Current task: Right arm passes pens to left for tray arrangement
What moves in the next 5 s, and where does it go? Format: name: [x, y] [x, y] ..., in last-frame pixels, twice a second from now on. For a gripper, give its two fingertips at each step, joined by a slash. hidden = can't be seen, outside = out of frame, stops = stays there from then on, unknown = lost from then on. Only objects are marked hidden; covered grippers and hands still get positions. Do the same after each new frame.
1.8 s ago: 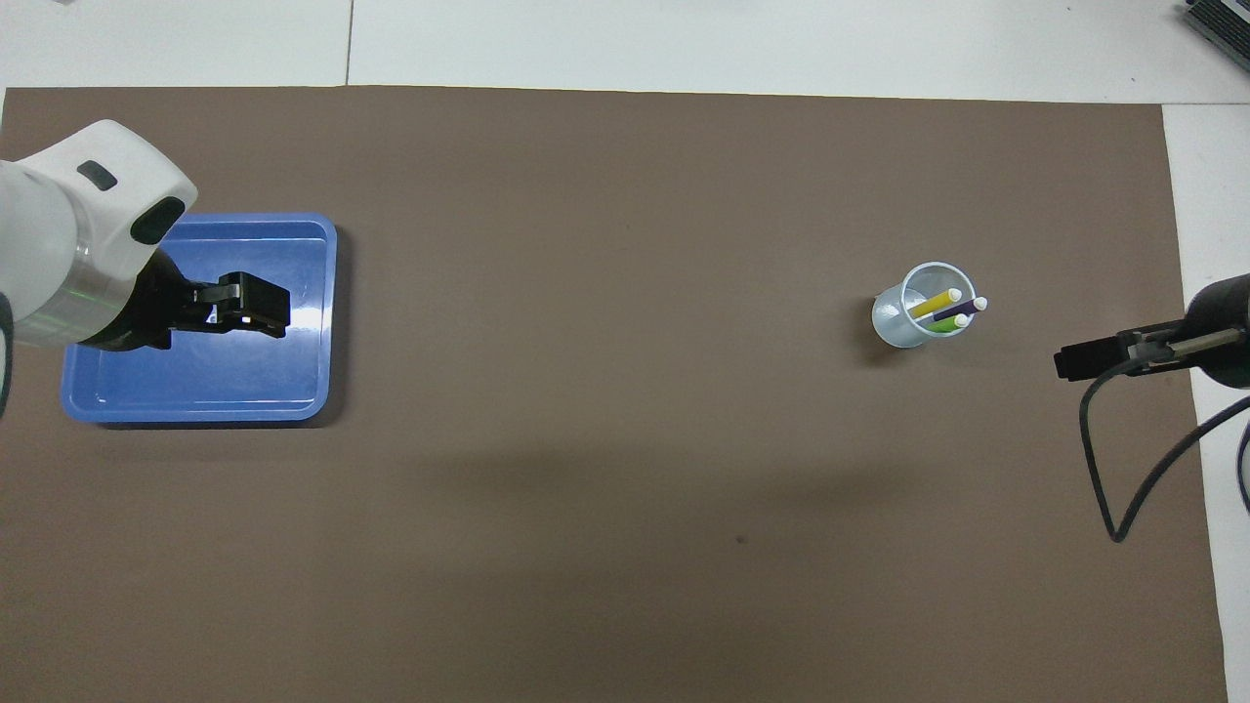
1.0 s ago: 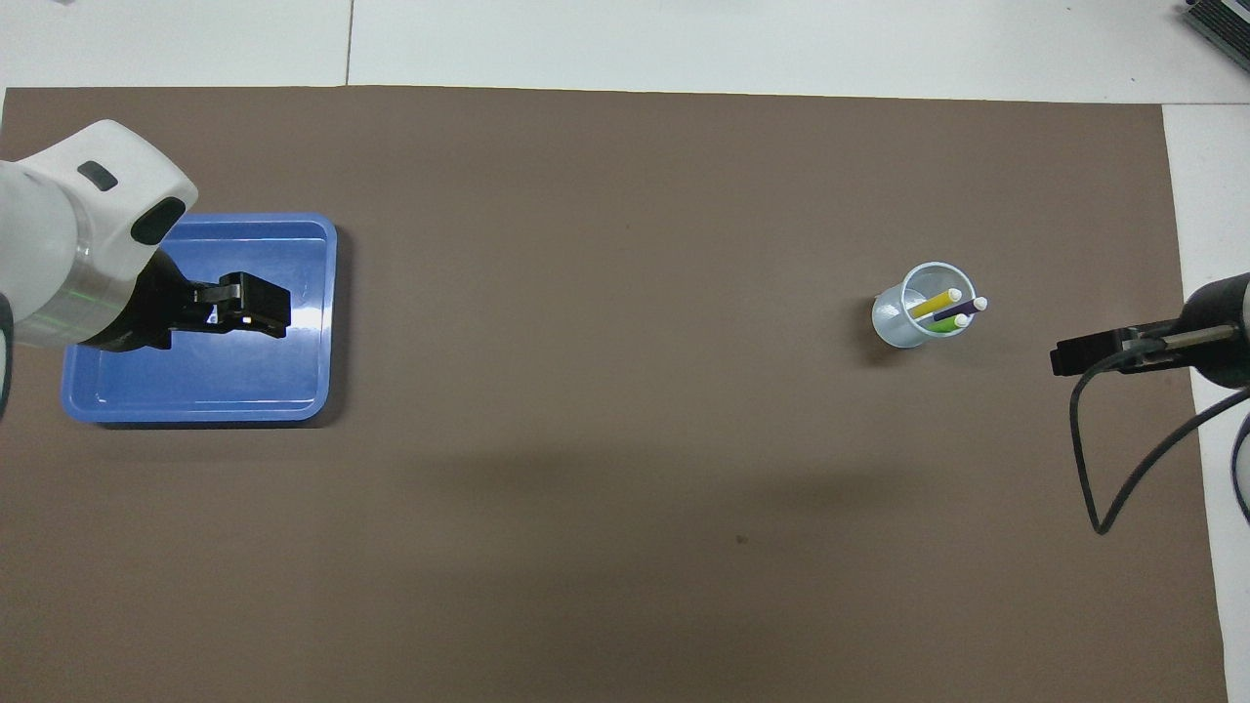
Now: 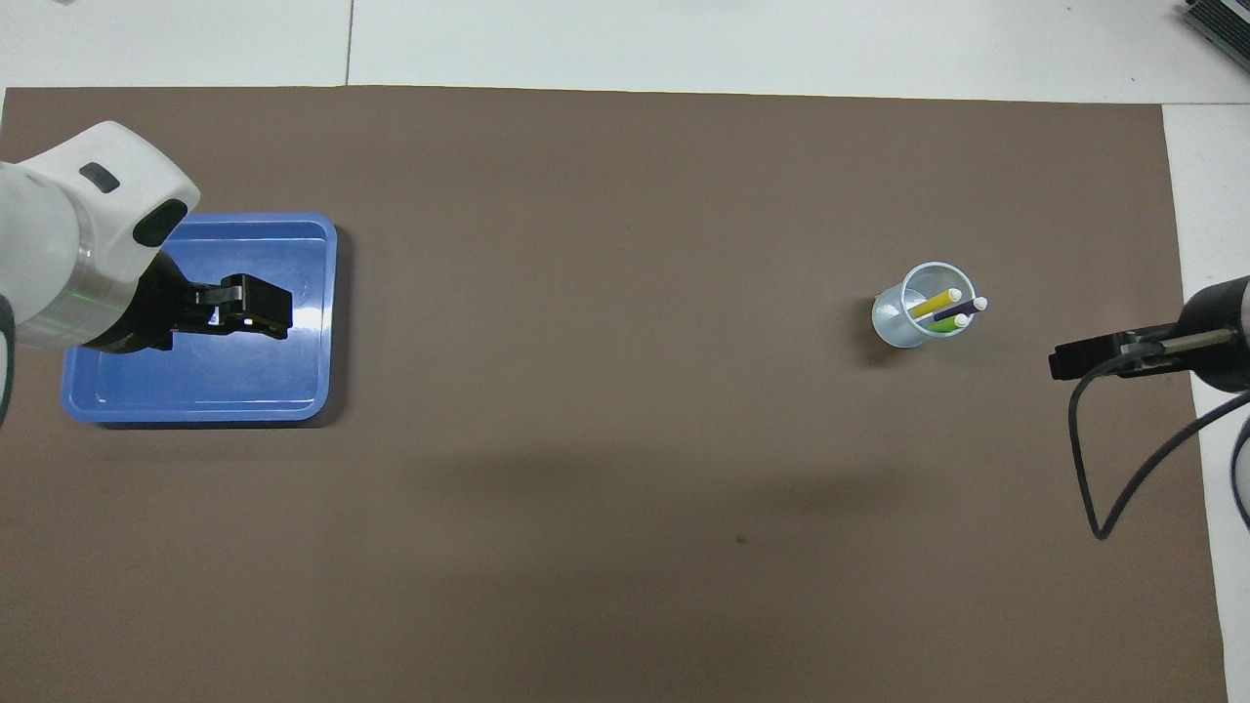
robot's left gripper: [275, 324]/[168, 335] [282, 325]/[174, 336] [284, 325]/[178, 338] [299, 329]/[194, 349] [346, 330]/[250, 371] [378, 335]/[294, 396] [412, 322]/[354, 403] [462, 346]/[421, 436] [541, 377]/[512, 468] [601, 387]/[579, 476] [640, 381]/[624, 468]
robot's right gripper: [1156, 356]/[1058, 367] [1153, 358]/[1055, 369] [1158, 357]/[1059, 369] [1134, 363]/[1042, 385] [1109, 357]/[1022, 378] [1020, 308]/[948, 327] [1016, 285]/[944, 305] [970, 289]/[922, 304] [960, 289]/[924, 301] [959, 292]/[928, 302] [960, 295]/[934, 303]

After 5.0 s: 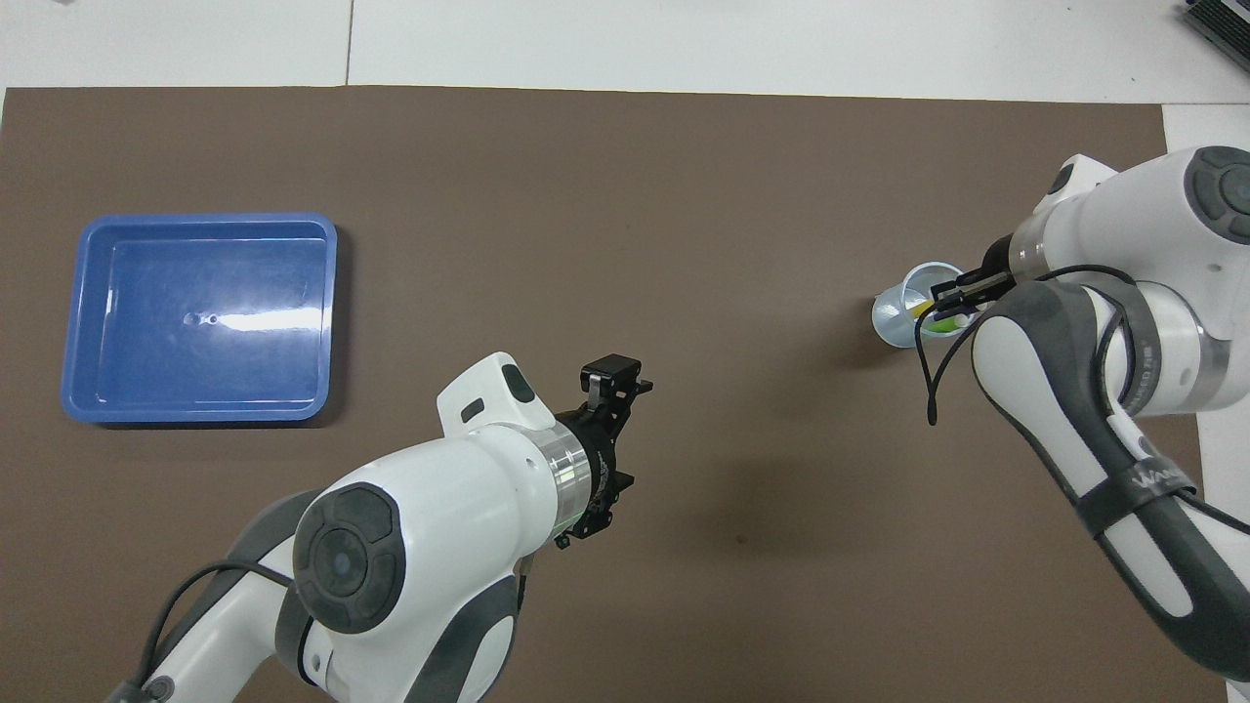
yellow pen: [926, 307] [926, 307] [933, 309] [953, 317] [906, 326] [779, 334] [713, 335] [703, 334] [700, 337] stops
green pen: [932, 326] [932, 326] [933, 322] [940, 309] [943, 301] hidden hidden hidden hidden hidden hidden
robot's left gripper: [641, 381]/[625, 468] [642, 381]/[627, 467] [645, 382]/[630, 469] [646, 363]/[638, 452] [666, 350]/[666, 441] [685, 337]/[690, 430] [717, 303]/[733, 395] [711, 303]/[725, 382] [701, 308]/[711, 363] [702, 321]/[705, 339] [703, 323]/[706, 341]
robot's right gripper: [960, 295]/[934, 303] [953, 299]/[940, 303] [969, 295]/[955, 299] [1045, 304]/[1029, 309] [974, 308]/[959, 308] [821, 326]/[806, 320] [752, 331]/[737, 324] stops

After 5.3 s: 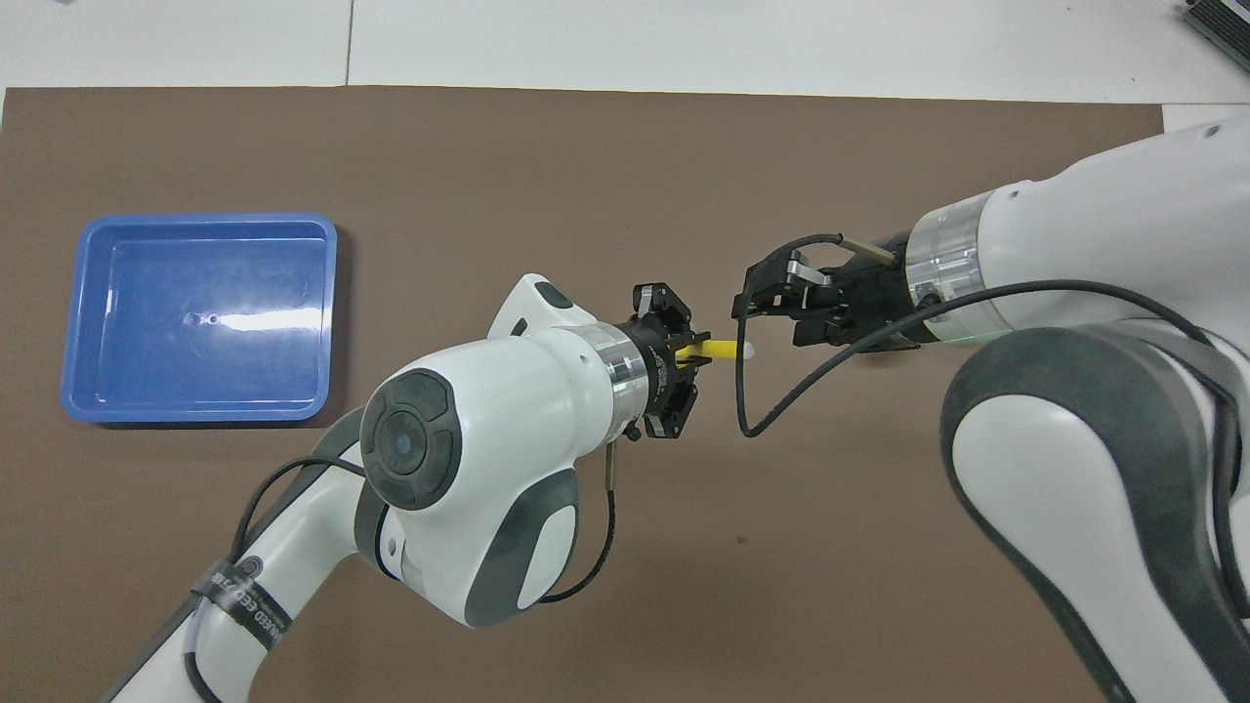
yellow pen: [703, 348] [598, 336] [489, 328] [332, 327] [197, 324] [129, 318] [87, 316] [111, 306] [113, 303] [131, 307] [129, 307]
robot's left gripper: [700, 332]/[702, 349] [603, 321]/[599, 337] [496, 311]/[488, 325] [341, 312]/[329, 321] [196, 318]/[180, 321] [134, 307]/[118, 306] [94, 309]/[79, 308] [119, 298]/[105, 298] [121, 295]/[107, 294] [128, 296]/[107, 294] [131, 295]/[102, 293]
robot's right gripper: [793, 335]/[740, 311] [924, 308]/[854, 315] [949, 299]/[884, 324] [941, 297]/[883, 328] [933, 306]/[888, 332] [932, 308]/[898, 329] [927, 307]/[896, 326] [924, 306]/[899, 322] stops

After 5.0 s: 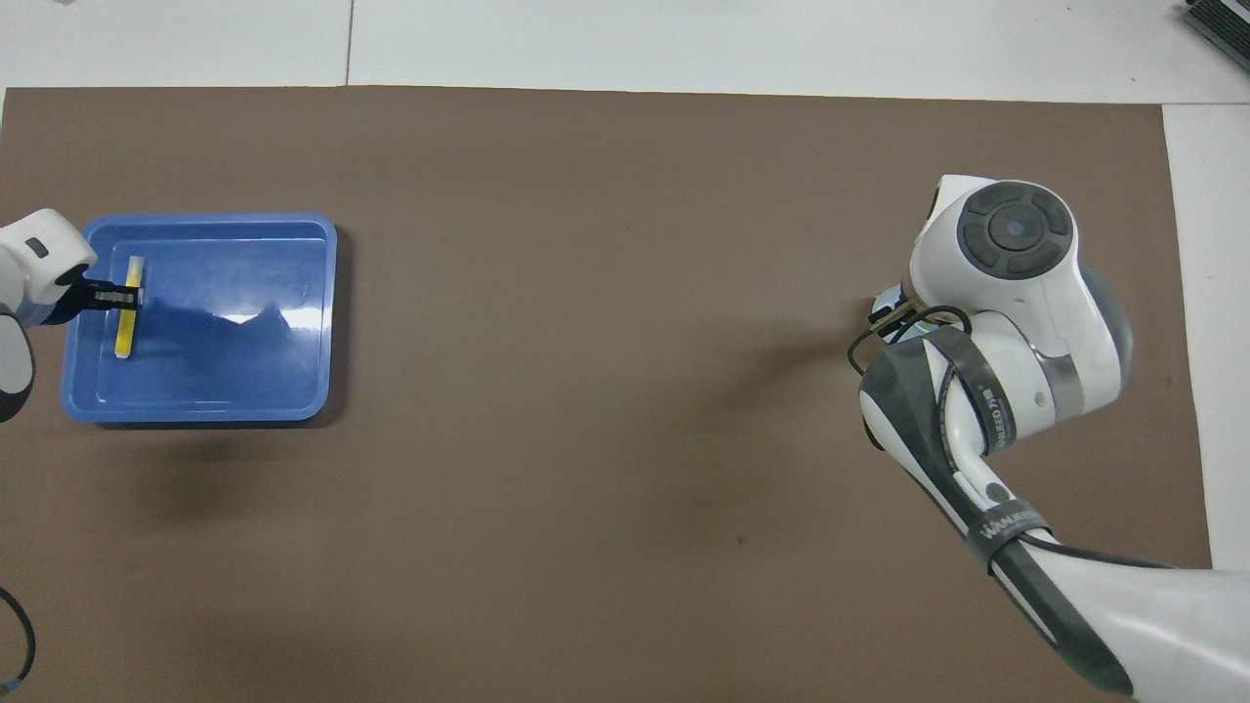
purple pen: hidden hidden hidden hidden hidden hidden [1029, 299] [957, 291] [845, 291] [742, 306] [710, 313]
robot's left gripper: [131, 295]/[103, 293] [139, 283]/[110, 282] [183, 268]/[152, 274] [262, 261]/[221, 279] [361, 273]/[317, 304] [465, 301]/[418, 344] [552, 335]/[513, 391] [593, 325]/[565, 396] [627, 294]/[619, 384] [667, 299]/[681, 391] [680, 292]/[708, 381]
robot's right gripper: [928, 299]/[901, 315] [926, 296]/[902, 309] [921, 296]/[896, 308] [918, 297]/[898, 307] [919, 292]/[905, 299] [953, 285]/[938, 291] [1058, 282]/[1041, 287] [1015, 268]/[999, 268] [898, 272]/[884, 262] [780, 289]/[767, 277] [749, 304]/[736, 292]

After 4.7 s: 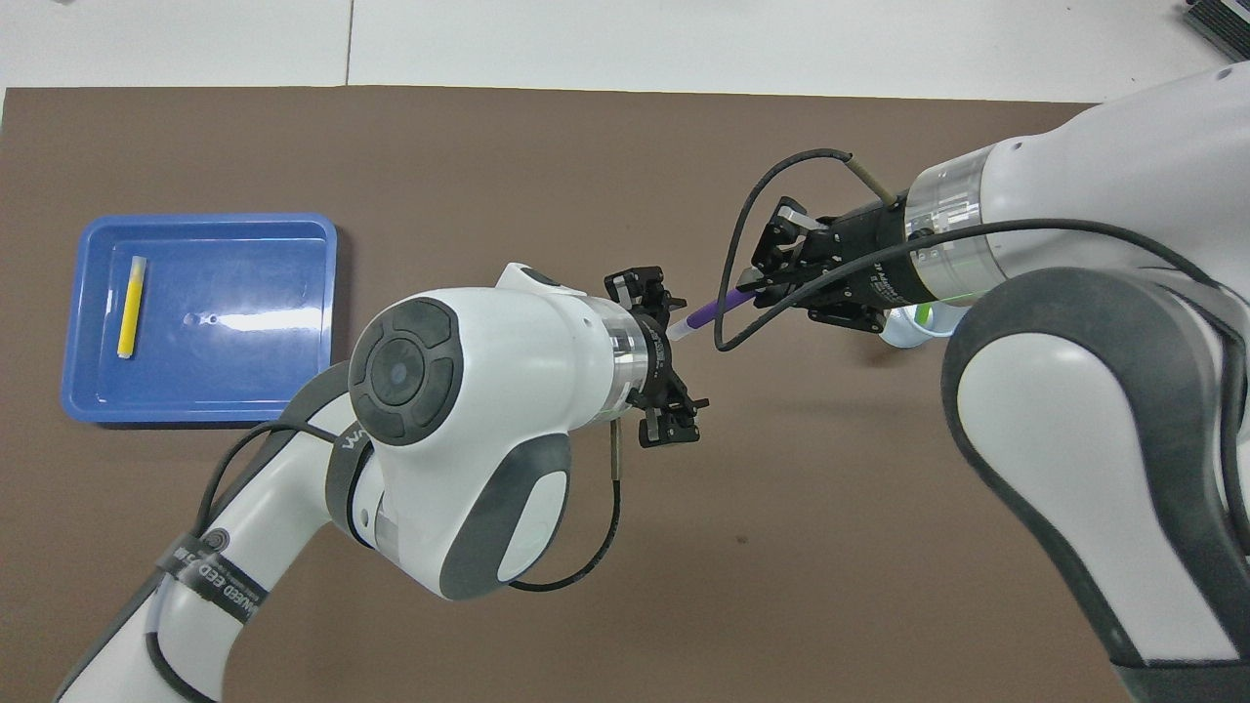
purple pen: [715, 311] [707, 314] [707, 314] [707, 314] [707, 316] [711, 318] [685, 319] [602, 314] [450, 303] [308, 304] [215, 299]
robot's left gripper: [676, 303]/[697, 394] [678, 286]/[710, 373] [681, 285]/[716, 363] [693, 290]/[725, 355] [702, 305]/[709, 321] [704, 308]/[712, 324] [685, 316]/[688, 332] [601, 293]/[599, 310] [454, 288]/[445, 302] [319, 288]/[306, 296] [213, 287]/[198, 289]
robot's right gripper: [759, 296]/[746, 284] [750, 304]/[736, 292] [750, 305]/[736, 293] [750, 305]/[736, 293] [751, 308]/[737, 296] [758, 312]/[732, 288] [851, 301]/[777, 263] [952, 282]/[878, 299] [956, 275]/[912, 296] [945, 277]/[915, 293] [944, 277]/[930, 284]

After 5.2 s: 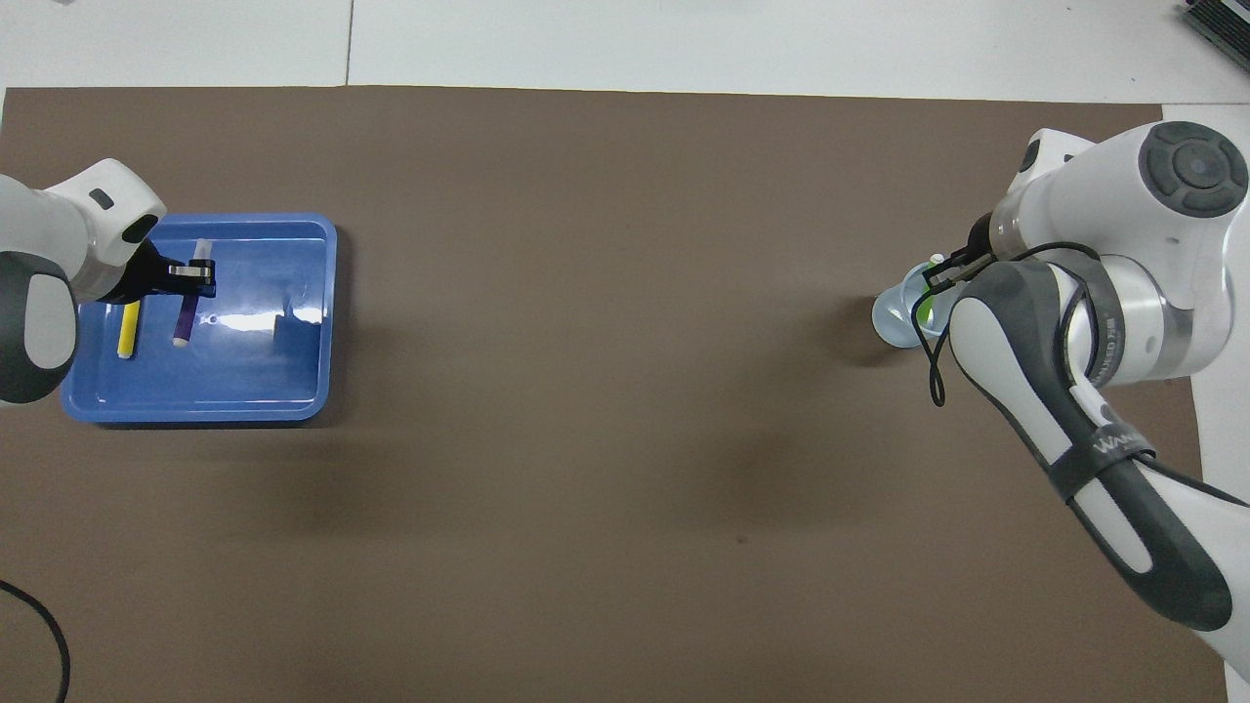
purple pen: [191, 293] [164, 297] [178, 305] [191, 311] [193, 312] [193, 312] [193, 312] [193, 312] hidden hidden [193, 312]
green pen: [926, 299] [926, 299] [926, 299] [926, 299] [930, 300] [936, 299] [957, 299] [940, 316] [810, 312] [699, 298] [674, 297]
robot's left gripper: [206, 285]/[192, 286] [177, 291]/[163, 290] [190, 298]/[177, 298] [194, 298]/[175, 298] [204, 297]/[163, 296] [207, 275]/[165, 278] [242, 259]/[199, 274] [335, 258]/[294, 295] [448, 253]/[414, 327] [560, 256]/[559, 342] [627, 234]/[657, 319]
robot's right gripper: [946, 272]/[937, 276] [950, 266]/[925, 278] [943, 264]/[918, 276] [945, 268]/[922, 279] [942, 269]/[929, 275] [943, 268]/[931, 274] [978, 263]/[964, 269] [979, 279]/[964, 281] [860, 278]/[847, 271] [738, 274]/[726, 263] [726, 277]/[714, 266]

